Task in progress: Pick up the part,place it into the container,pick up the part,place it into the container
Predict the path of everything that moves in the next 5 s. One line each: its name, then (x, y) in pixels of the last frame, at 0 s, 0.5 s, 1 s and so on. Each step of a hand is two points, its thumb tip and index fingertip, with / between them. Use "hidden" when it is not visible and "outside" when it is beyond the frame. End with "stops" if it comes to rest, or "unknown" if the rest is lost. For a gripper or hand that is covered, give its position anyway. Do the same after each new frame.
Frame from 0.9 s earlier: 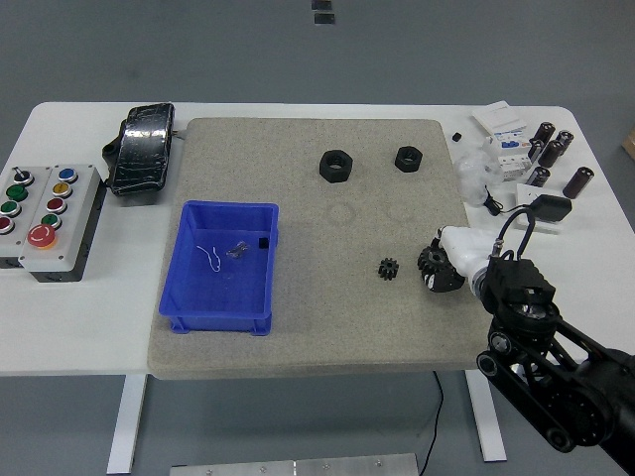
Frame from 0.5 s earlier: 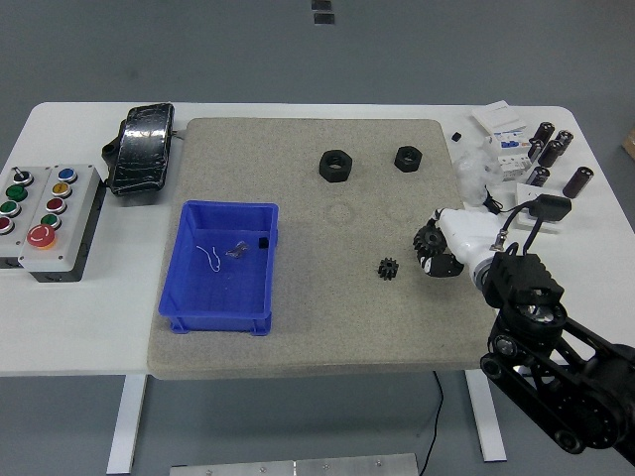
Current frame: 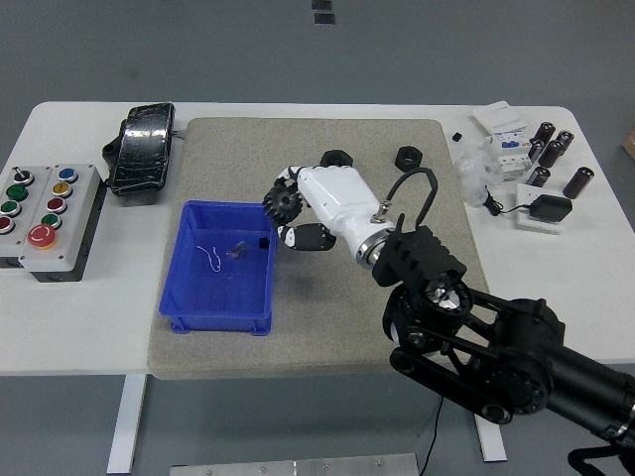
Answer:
large black gear: (283, 203) (225, 263) (207, 291) (194, 308) stops
small black gear: hidden (388, 269) hidden hidden (388, 269) (389, 267) (387, 260) (308, 236) (248, 258) (226, 279) (219, 291)
white and black robot hand: (281, 229)/(278, 183) (232, 287)/(215, 244) (237, 281)/(225, 222) (294, 261)/(295, 197) (363, 270)/(376, 217) (379, 279)/(386, 247) (383, 272)/(384, 249) (306, 253)/(302, 226) (252, 277)/(241, 247) (242, 286)/(226, 229) (313, 222)/(317, 178)

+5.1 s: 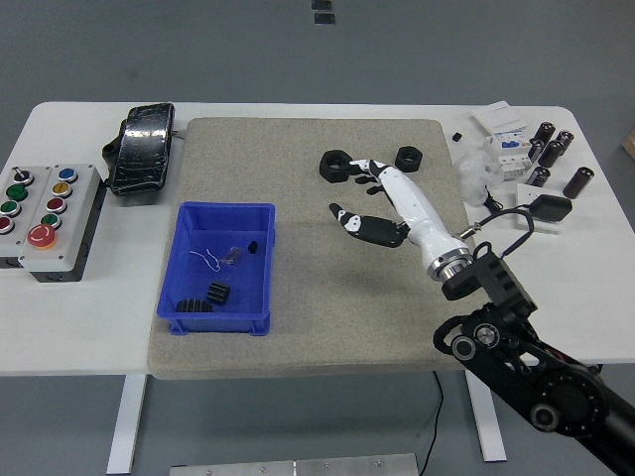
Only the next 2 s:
white and black robot hand: (331, 206)/(340, 167) (462, 195)/(478, 172) (503, 164)/(509, 143) (515, 191)/(506, 153) (509, 183)/(500, 144)

